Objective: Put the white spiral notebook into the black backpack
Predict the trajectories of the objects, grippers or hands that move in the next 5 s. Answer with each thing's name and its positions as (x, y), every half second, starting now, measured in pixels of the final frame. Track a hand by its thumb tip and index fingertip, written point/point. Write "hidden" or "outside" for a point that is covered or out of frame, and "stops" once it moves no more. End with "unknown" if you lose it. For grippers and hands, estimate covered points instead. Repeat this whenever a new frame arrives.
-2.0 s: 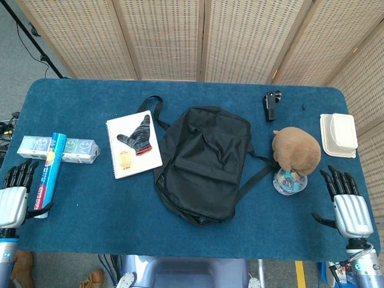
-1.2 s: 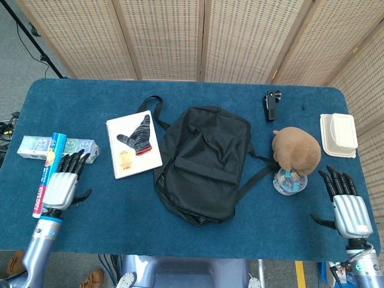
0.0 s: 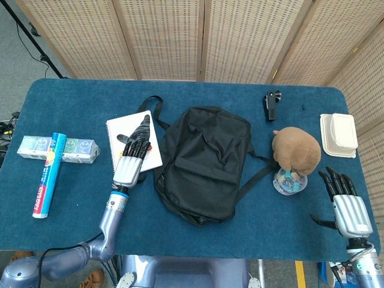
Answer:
white spiral notebook: (134, 145) (133, 143) (127, 135) (122, 128) (118, 125) (115, 122) (114, 117) (119, 122) (121, 126) stops
grey striped glove with red cuff: (137, 137) (136, 135) (133, 129) (129, 124) (125, 120) (120, 113) (114, 102) (114, 104) stops
left robot hand: (146, 173)/(149, 142) (142, 169)/(145, 137) (131, 161)/(132, 132) (119, 152)/(121, 131) (109, 148)/(110, 137) (98, 143)/(98, 132) (91, 132)/(91, 124) (95, 131)/(96, 124) (97, 133)/(98, 125) stops
right robot hand: (311, 215)/(319, 172) (310, 215)/(319, 172) (310, 217)/(317, 173) (308, 217)/(316, 173) (307, 218)/(313, 174) (305, 220)/(311, 175) (293, 220)/(290, 175) (251, 217)/(241, 175) (220, 221)/(205, 184) (207, 220)/(189, 185) (204, 217)/(188, 184)

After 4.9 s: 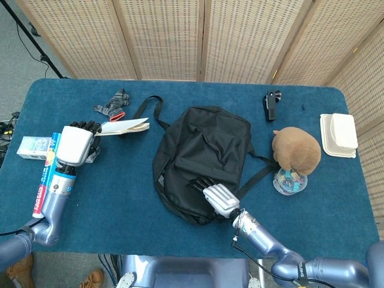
white spiral notebook: (122, 127) (121, 127) (119, 128) (120, 130) (123, 137) (128, 143) (127, 152) (137, 168) (163, 179) (176, 184) (180, 190)
left robot hand: (100, 135)/(100, 127) (98, 135)/(99, 127) (95, 135)/(96, 127) (95, 137)/(96, 129) (94, 141)/(95, 133) (95, 148)/(96, 141) (91, 157)/(92, 150) (100, 171)/(102, 165) (127, 183)/(129, 177) (146, 189)/(149, 183) (161, 196)/(164, 190)
right robot hand: (204, 218)/(187, 184) (206, 214)/(191, 184) (210, 201)/(201, 182) (212, 188)/(205, 175) (215, 170)/(209, 158) (222, 158)/(217, 146) (226, 155)/(221, 142) stops

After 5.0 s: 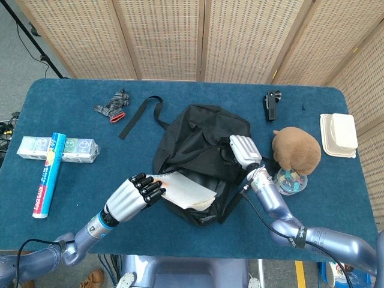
white spiral notebook: (180, 190) (179, 191) (182, 191) (187, 186) (191, 180) (194, 173) (196, 168) stops
left robot hand: (161, 196)/(164, 190) (165, 204)/(172, 203) (172, 207)/(179, 205) (181, 201)/(188, 199) (189, 195)/(196, 192) (194, 188)/(201, 185) (198, 181)/(204, 178) (199, 180)/(205, 177) (198, 181)/(206, 175) (187, 187)/(200, 176) (171, 193)/(186, 180)
right robot hand: (225, 153)/(220, 141) (226, 154)/(220, 142) (227, 155)/(221, 143) (225, 158)/(220, 146) (224, 160)/(218, 148) (221, 163)/(215, 152) (217, 166)/(210, 156) (215, 167)/(208, 157) (220, 164)/(214, 154) (226, 160)/(220, 149) (230, 158)/(225, 146)

